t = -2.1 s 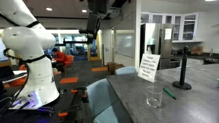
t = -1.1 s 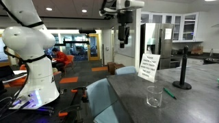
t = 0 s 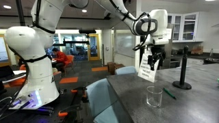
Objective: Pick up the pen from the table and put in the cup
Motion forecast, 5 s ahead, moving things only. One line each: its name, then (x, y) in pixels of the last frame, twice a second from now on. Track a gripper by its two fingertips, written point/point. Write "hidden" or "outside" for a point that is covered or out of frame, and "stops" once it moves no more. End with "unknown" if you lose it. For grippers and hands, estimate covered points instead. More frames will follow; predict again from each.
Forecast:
green pen: (170, 94) (170, 94) (170, 94) (169, 94) (169, 94) (169, 94) (169, 94) (169, 94) (169, 94) (178, 89) (191, 83)
gripper: (153, 70)/(161, 66) (160, 81)/(169, 78) (163, 88)/(172, 86) (163, 92)/(173, 91) (167, 95)/(171, 94) (172, 93)/(172, 93) (172, 92)/(175, 91) (169, 94)/(175, 93) (171, 95)/(172, 95) (178, 91)/(179, 91) (200, 83)/(201, 82)

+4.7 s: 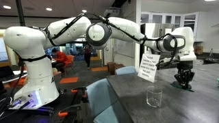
green pen: (182, 88) (195, 81) (197, 77) (193, 76) (189, 75) (197, 73) (193, 72) (177, 71) (164, 72) (159, 77) (157, 83)
gripper: (184, 89)/(185, 89) (203, 80)/(204, 79) (207, 76)/(208, 75) (195, 75)/(195, 75) (193, 75)/(193, 75) (206, 71)/(206, 71) (200, 73)/(201, 72) (188, 66)/(189, 66) (164, 70)/(165, 70) (161, 74)/(162, 74) (158, 81)/(159, 81)

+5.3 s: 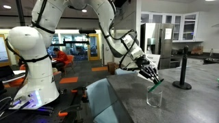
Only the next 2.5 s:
green pen: (156, 86) (156, 94) stops
gripper: (157, 84)/(158, 83) (155, 82)/(161, 81) (153, 72)/(162, 69) (145, 72)/(151, 71) stops

